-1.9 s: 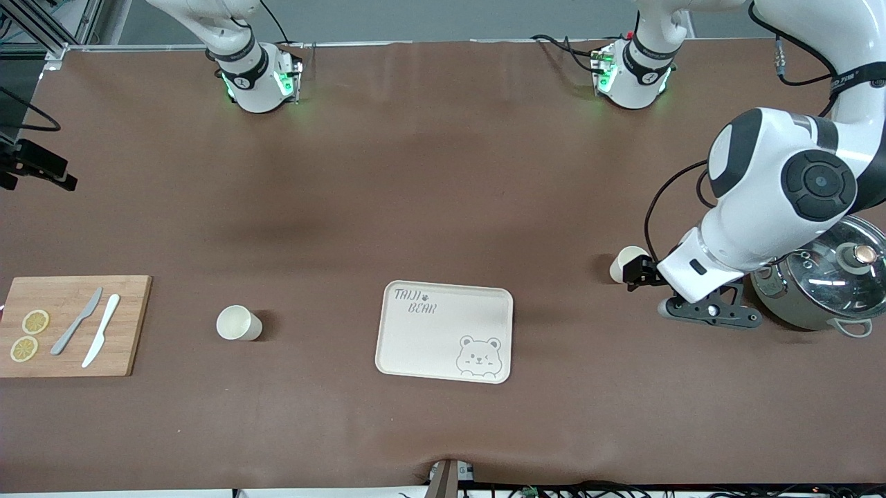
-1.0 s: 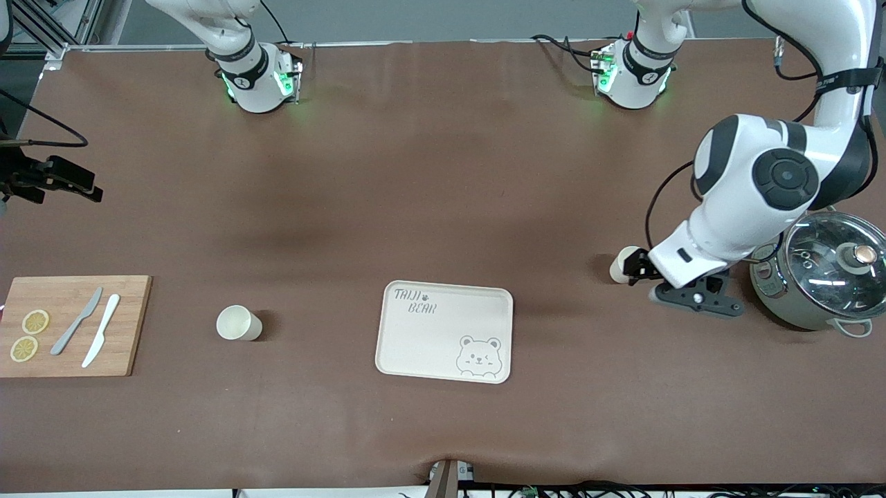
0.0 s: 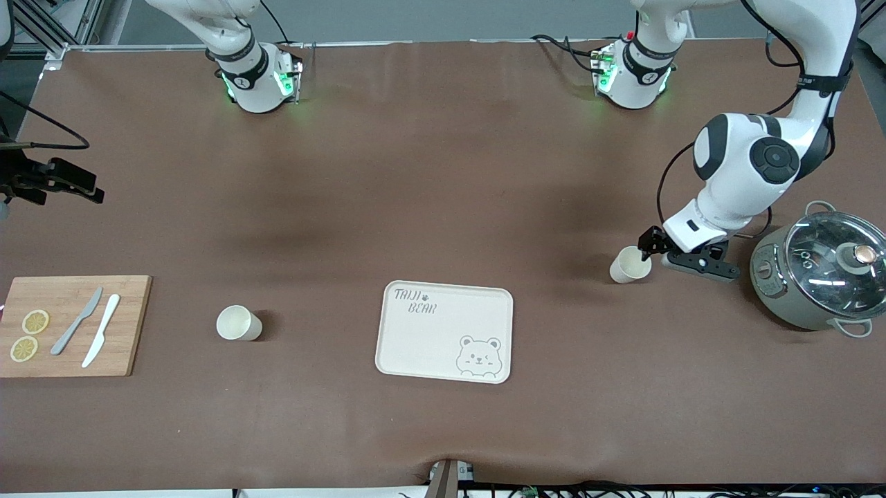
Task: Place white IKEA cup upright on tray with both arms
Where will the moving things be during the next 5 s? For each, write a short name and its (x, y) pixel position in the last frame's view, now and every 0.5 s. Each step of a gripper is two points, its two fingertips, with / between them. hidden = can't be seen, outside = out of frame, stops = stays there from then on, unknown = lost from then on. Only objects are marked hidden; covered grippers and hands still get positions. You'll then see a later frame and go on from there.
white cup: (630, 264) (630, 264) (630, 264) (630, 266) (631, 273) (625, 281) (577, 291) (534, 305) (508, 316) (495, 324) (490, 331)
robot's left gripper: (645, 258)/(686, 269) (641, 262)/(681, 272) (636, 269)/(674, 279) (633, 272)/(669, 282) (640, 276)/(656, 280) (637, 292)/(638, 292) (586, 296)/(587, 296) (538, 310)/(540, 310) (510, 322)/(512, 322) (503, 335)/(505, 334) (498, 339)/(499, 338)
robot's right gripper: (47, 200)/(101, 198) (49, 201)/(102, 199) (50, 201)/(102, 200) (50, 202)/(103, 200) (48, 204)/(101, 202) (55, 234)/(109, 233) (129, 307)/(173, 306) (161, 326)/(202, 325) (178, 337)/(216, 336) (183, 336)/(221, 333) (188, 335)/(225, 332)

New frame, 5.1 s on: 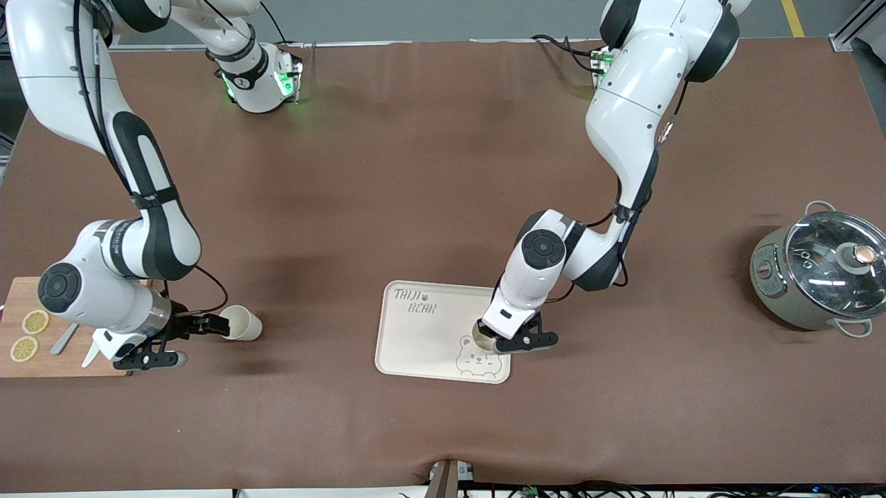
white cup: (489, 332) hidden hidden hidden hidden hidden (480, 304) stops
white cup: (238, 324) (238, 324) (238, 324) (238, 324) (239, 325) (239, 325) (239, 327) (239, 329) (240, 329) (271, 326) (318, 321)
robot's left gripper: (498, 339)/(499, 338) (493, 319)/(495, 318) (498, 312)/(499, 312) (487, 305)/(489, 305) (489, 307)/(491, 306) (487, 309)/(497, 308) (480, 315)/(515, 309) (482, 313)/(520, 306) (502, 307)/(545, 301) (547, 319)/(592, 316) (619, 335)/(665, 335)
robot's right gripper: (189, 335)/(227, 332) (195, 334)/(232, 331) (200, 335)/(235, 332) (202, 335)/(238, 332) (205, 334)/(241, 331) (207, 334)/(242, 331) (221, 334)/(235, 333) (228, 334)/(230, 334) (228, 334)/(230, 334) (237, 332)/(238, 332) (288, 325)/(290, 325)

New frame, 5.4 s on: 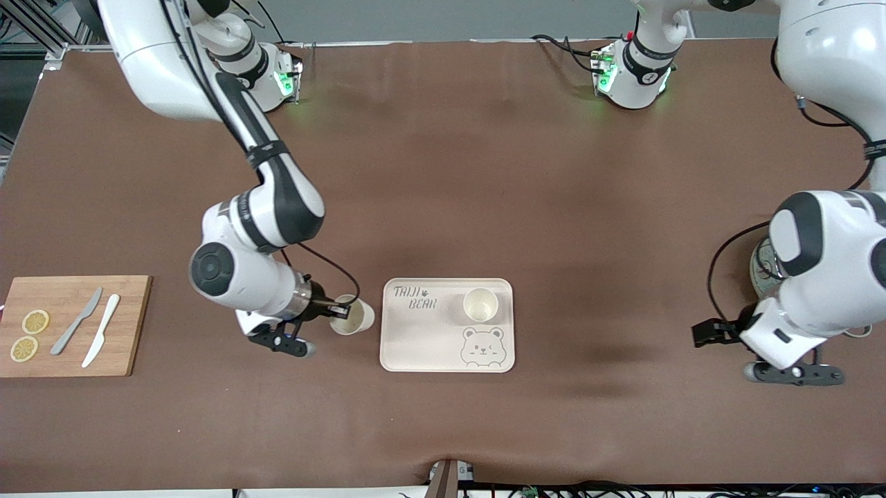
white cup: (352, 317) (378, 315) (396, 315) (404, 315) stops
robot's left gripper: (698, 343)/(746, 345) (702, 342)/(750, 345) (698, 305)/(744, 308) (726, 228)/(778, 230) (731, 213)/(784, 214) (779, 213)/(835, 212) (783, 224)/(841, 225) (761, 214)/(819, 218) (749, 211)/(807, 214) (732, 206)/(789, 210) (721, 186)/(779, 189)
robot's right gripper: (341, 312)/(342, 312) (370, 312)/(372, 312) (389, 313)/(391, 314) (398, 313)/(400, 314) (399, 313)/(401, 314) (399, 313)/(401, 314) (386, 308)/(412, 319) (380, 310)/(413, 324) (337, 274)/(378, 290) (246, 192)/(296, 206) (89, 197)/(144, 203)

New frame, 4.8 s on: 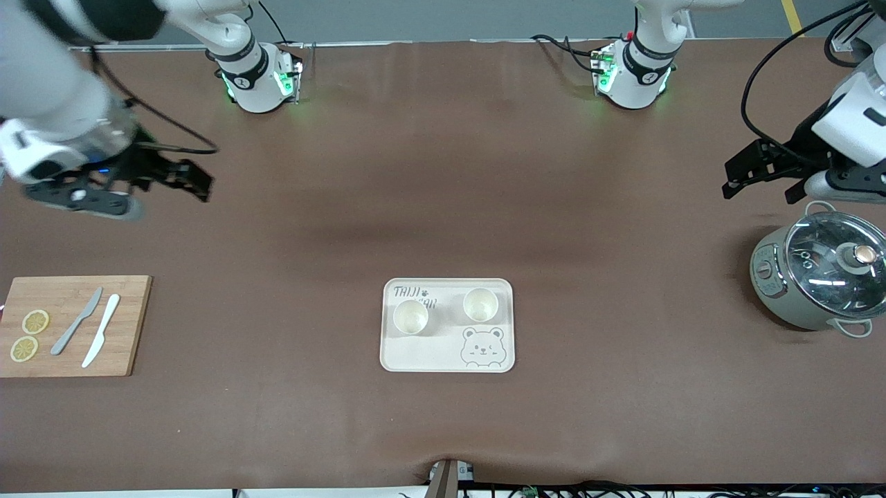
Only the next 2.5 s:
robot's left gripper: (726, 194)/(784, 199) (715, 181)/(774, 184) (721, 173)/(782, 176) (714, 166)/(777, 171) (707, 161)/(768, 170) unknown
robot's right gripper: (149, 187)/(203, 196) (52, 204)/(105, 211) (55, 211)/(108, 212) (54, 203)/(105, 204) (59, 203)/(110, 204) unknown

